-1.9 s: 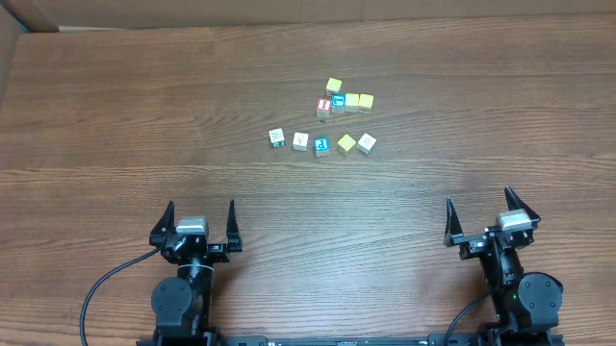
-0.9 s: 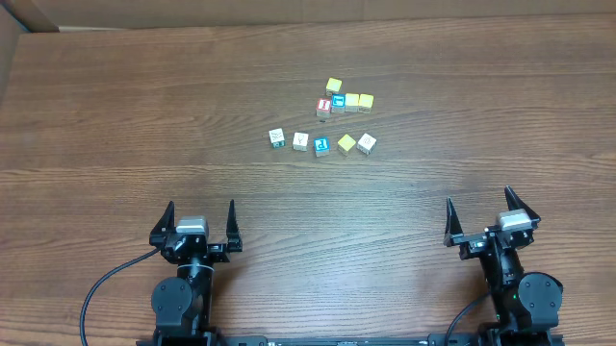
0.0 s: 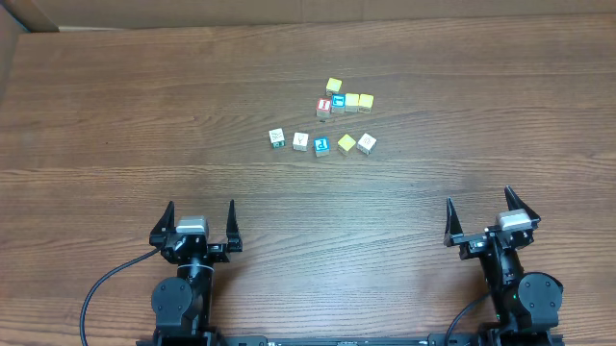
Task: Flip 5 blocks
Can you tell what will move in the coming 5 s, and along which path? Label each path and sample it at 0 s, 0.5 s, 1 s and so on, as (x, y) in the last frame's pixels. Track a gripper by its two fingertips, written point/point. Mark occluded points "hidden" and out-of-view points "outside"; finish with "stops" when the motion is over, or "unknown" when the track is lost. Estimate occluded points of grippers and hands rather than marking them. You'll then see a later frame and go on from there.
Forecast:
robot's left gripper: (175, 203)/(227, 202) (175, 203)/(227, 202) (175, 204)/(227, 202) (175, 203)/(227, 202) (169, 209)/(223, 206) (164, 184)/(222, 183) (192, 148)/(241, 144) (229, 154)/(229, 154) (230, 139)/(235, 138) (220, 132)/(235, 127) (231, 130)/(243, 127)

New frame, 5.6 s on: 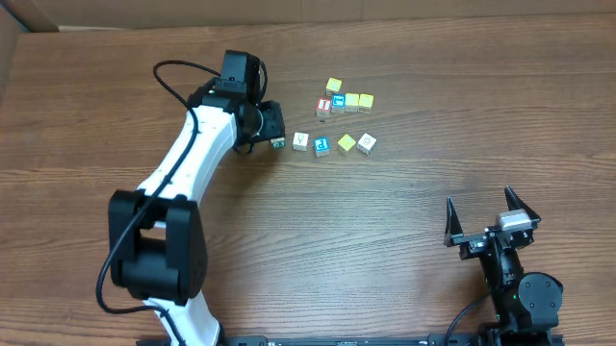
robot's left gripper: (255, 132)/(280, 126) (257, 132)/(281, 126) (261, 135)/(278, 130) (264, 132)/(283, 128) (264, 137)/(282, 134) (266, 141)/(278, 139) (263, 140)/(280, 139) (249, 110)/(260, 109) (255, 130)/(277, 128) (260, 137)/(279, 136) (261, 136)/(277, 134)

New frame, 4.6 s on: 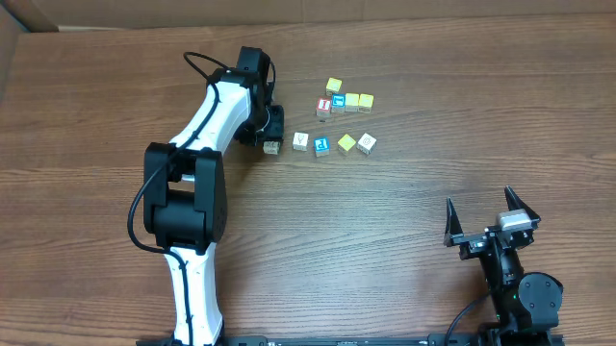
white block with green side: (271, 146) (272, 146) (273, 147) (273, 147) (273, 147) (273, 147) (273, 147) (272, 147) (272, 148) (265, 151) (297, 186)
robot's left gripper: (260, 139)/(279, 138) (262, 139)/(278, 138) (265, 145)/(280, 146) (267, 143)/(280, 142) (265, 148)/(280, 148) (265, 147)/(279, 146) (265, 150)/(278, 149) (262, 147)/(280, 146) (267, 146)/(276, 145) (260, 148)/(269, 147) (292, 183)/(301, 182)

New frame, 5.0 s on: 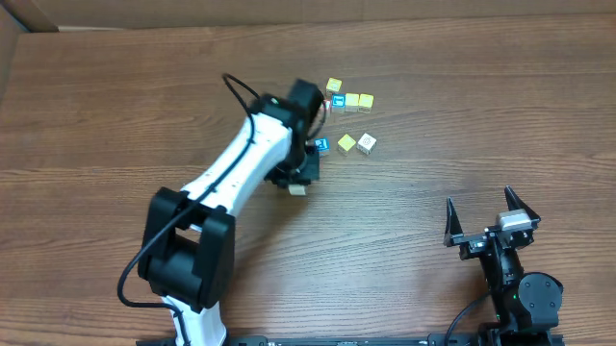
white block with green side: (297, 186) (301, 193) (305, 200) stops
robot's left gripper: (292, 183)/(301, 182) (302, 194)/(311, 193) (295, 198)/(315, 197) (262, 133)/(293, 124) (145, 139)/(183, 110) (131, 144)/(167, 112) stops
robot's right gripper: (449, 200)/(504, 188) (449, 200)/(504, 188) (449, 200)/(504, 188) (449, 200)/(504, 188) (449, 200)/(504, 188) (449, 200)/(504, 188) (449, 200)/(504, 188) (449, 200)/(503, 188) (441, 203)/(492, 188) (447, 157)/(500, 144) (423, 95)/(456, 94)

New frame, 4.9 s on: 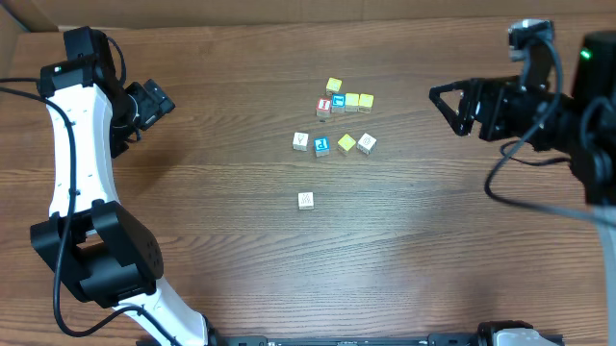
robot's right gripper: (432, 92)/(468, 87) (386, 112)/(426, 113) (347, 122)/(382, 120) (340, 126)/(374, 125) (352, 140)/(381, 136) (356, 152)/(384, 141) (354, 152)/(383, 141) (350, 151)/(378, 140) (358, 165)/(381, 157) (358, 162)/(375, 156) (354, 155)/(373, 150)

